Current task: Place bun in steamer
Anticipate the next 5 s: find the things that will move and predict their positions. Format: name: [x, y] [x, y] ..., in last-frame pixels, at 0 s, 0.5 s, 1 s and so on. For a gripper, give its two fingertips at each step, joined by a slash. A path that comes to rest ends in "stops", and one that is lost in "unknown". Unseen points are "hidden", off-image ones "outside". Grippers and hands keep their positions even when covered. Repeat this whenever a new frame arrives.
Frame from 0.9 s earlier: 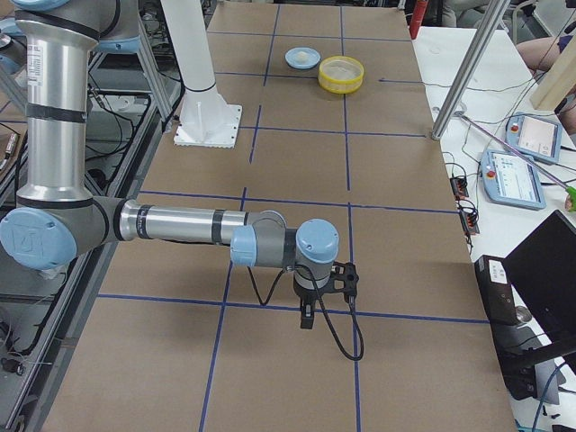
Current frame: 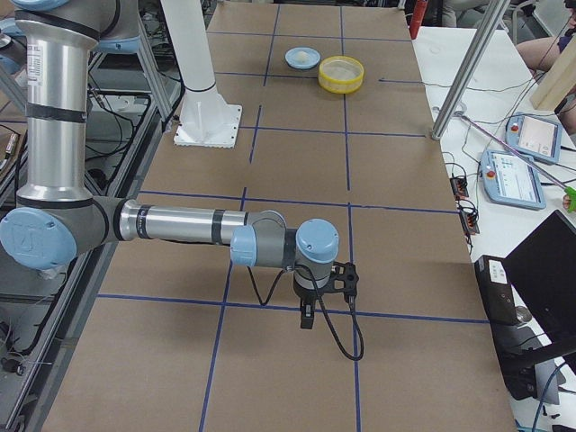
white bun: [301, 57] [301, 57] [301, 57] [301, 57] [301, 57] [301, 57] [301, 57] [303, 55] [304, 54] [319, 47] [331, 54]
right gripper: outside outside [320, 10]/[320, 6] [314, 26]/[314, 22] [308, 43]/[308, 39] [302, 59]/[302, 54] [301, 60]/[302, 56] [302, 59]/[303, 54] [303, 57]/[304, 53] [318, 50]/[319, 46] [331, 57]/[331, 53]

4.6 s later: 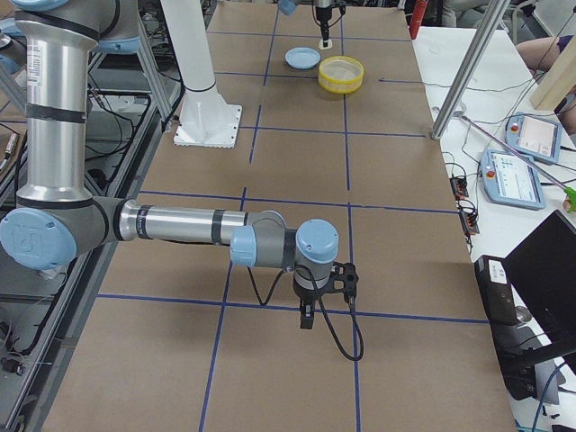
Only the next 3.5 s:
white bun: [326, 44] [332, 58] [339, 72] stops
right gripper: [326, 47]/[326, 43] [332, 61]/[332, 57] [339, 75]/[339, 71] [348, 58]/[348, 53] [356, 40]/[356, 35] outside outside outside

